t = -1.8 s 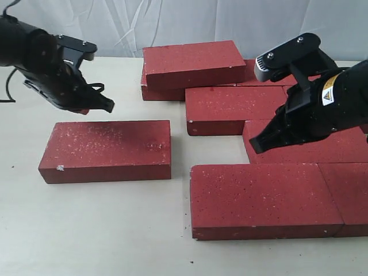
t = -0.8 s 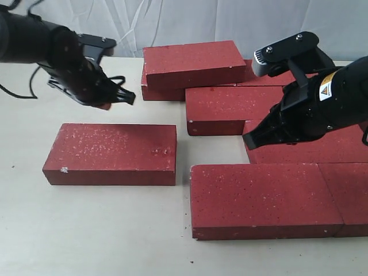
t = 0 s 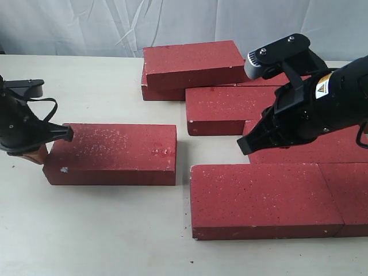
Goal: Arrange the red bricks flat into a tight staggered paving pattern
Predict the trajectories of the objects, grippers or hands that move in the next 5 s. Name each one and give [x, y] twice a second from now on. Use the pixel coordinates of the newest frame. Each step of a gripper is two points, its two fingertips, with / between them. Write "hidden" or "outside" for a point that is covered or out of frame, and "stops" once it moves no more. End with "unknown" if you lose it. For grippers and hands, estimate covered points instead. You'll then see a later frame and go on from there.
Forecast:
red brick with white speckles and chip: [112, 154] [128, 151] [132, 152] [130, 150] [128, 148] [128, 148] [128, 149] [129, 150] [128, 151] [130, 150] [135, 150]
robot's left gripper: [45, 161]/[45, 161] [62, 160]/[62, 160] [69, 161]/[69, 161] [65, 148]/[66, 148] [66, 147]/[66, 148] [66, 148]/[67, 148] [66, 149]/[67, 149] [66, 149]/[67, 149] [66, 152]/[67, 152] [66, 153]/[67, 153] [71, 153]/[71, 153]
robot's right gripper: [254, 136]/[254, 136] [253, 135]/[253, 135] [252, 133]/[252, 133] [180, 104]/[180, 104] [167, 119]/[167, 119] [169, 124]/[169, 124] [172, 111]/[172, 111] [160, 180]/[160, 180] [180, 174]/[180, 174] [178, 167]/[178, 167] [184, 142]/[184, 142]

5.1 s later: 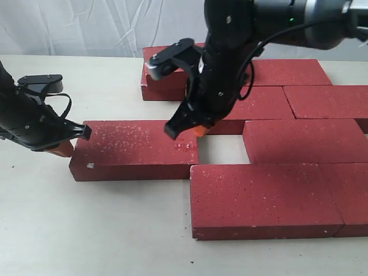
red brick with white speckles and chip: [136, 150] [150, 150] [157, 150] [157, 150] [158, 149] [169, 149] [190, 150] stops
robot's left gripper: [71, 153]/[71, 153] [88, 152]/[88, 152] [108, 146]/[108, 146] [81, 118]/[81, 118] [74, 157]/[74, 157] [109, 158]/[110, 158] [131, 164]/[132, 164] [132, 165]/[132, 165] [115, 160]/[116, 160] [85, 158]/[85, 158] [129, 154]/[129, 154]
robot's right gripper: [198, 131]/[198, 131] [297, 138]/[297, 138] [299, 127]/[299, 127] [284, 123]/[284, 123] [276, 125]/[276, 125] [275, 125]/[275, 125] [275, 125]/[275, 125] [274, 121]/[274, 121] [274, 119]/[274, 119] [274, 117]/[274, 117] [269, 117]/[269, 117]

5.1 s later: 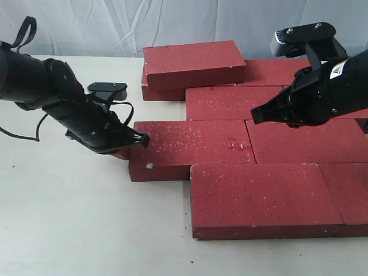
plain red brick: [194, 65] [194, 65] [194, 65] [194, 65] [195, 60] [163, 47] [103, 74] [70, 93] [70, 110] [74, 115] [76, 117]
robot's left gripper: [131, 157]/[131, 157] [94, 147]/[94, 147] [104, 72]/[104, 72] [133, 67]/[133, 67] [146, 65]/[146, 65] [104, 44]/[104, 44] [47, 79]/[48, 79] [5, 83]/[5, 83] [13, 99]/[13, 99] [11, 103]/[11, 103] [18, 121]/[18, 121]
robot's right gripper: [269, 117]/[269, 117] [269, 118]/[269, 118] [263, 47]/[263, 47] [249, 64]/[249, 64] [243, 61]/[243, 61] [218, 55]/[218, 55] [166, 89]/[166, 89] [128, 104]/[128, 104] [135, 106]/[135, 106] [141, 95]/[141, 95] [168, 104]/[168, 104]

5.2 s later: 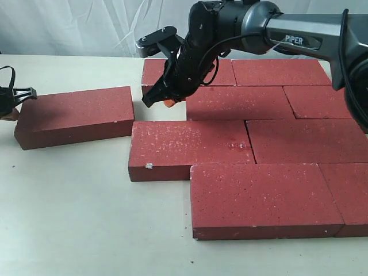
plain red brick: [76, 117] [83, 116] [88, 115] [92, 114] [93, 114] [93, 114] [93, 114] [93, 114] [107, 112] [111, 111] [115, 111]
robot's left gripper: [20, 116]/[20, 116] [36, 107]/[36, 107] [34, 103]/[35, 103] [41, 98]/[41, 98] [41, 93]/[41, 93] [11, 106]/[11, 106] [20, 117]/[21, 117] [37, 112]/[37, 112] [62, 108]/[62, 108] [47, 101]/[47, 101] [59, 110]/[59, 110]
robot's right gripper: [166, 104]/[166, 104] [152, 106]/[152, 106] [145, 117]/[145, 117] [150, 99]/[150, 99] [162, 98]/[162, 98] [218, 92]/[218, 92] [267, 129]/[267, 129] [262, 122]/[262, 122] [261, 121]/[261, 121] [260, 119]/[260, 119] [259, 118]/[259, 118]

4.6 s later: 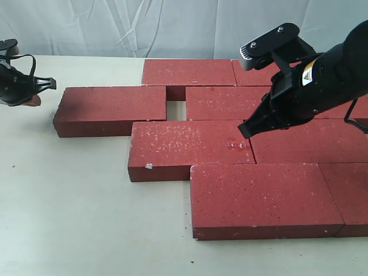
plain red brick: [111, 111] [116, 111] [129, 110] stops
robot's left gripper: [41, 103]/[41, 103] [66, 110]/[66, 110] [86, 106]/[86, 106] [75, 107]/[75, 107] [57, 81]/[57, 80] [3, 72]/[3, 72] outside outside outside outside outside
robot's right gripper: [260, 119]/[260, 119] [258, 117]/[258, 117] [258, 117]/[258, 117] [258, 117]/[258, 117] [261, 127]/[261, 127] outside outside outside stops

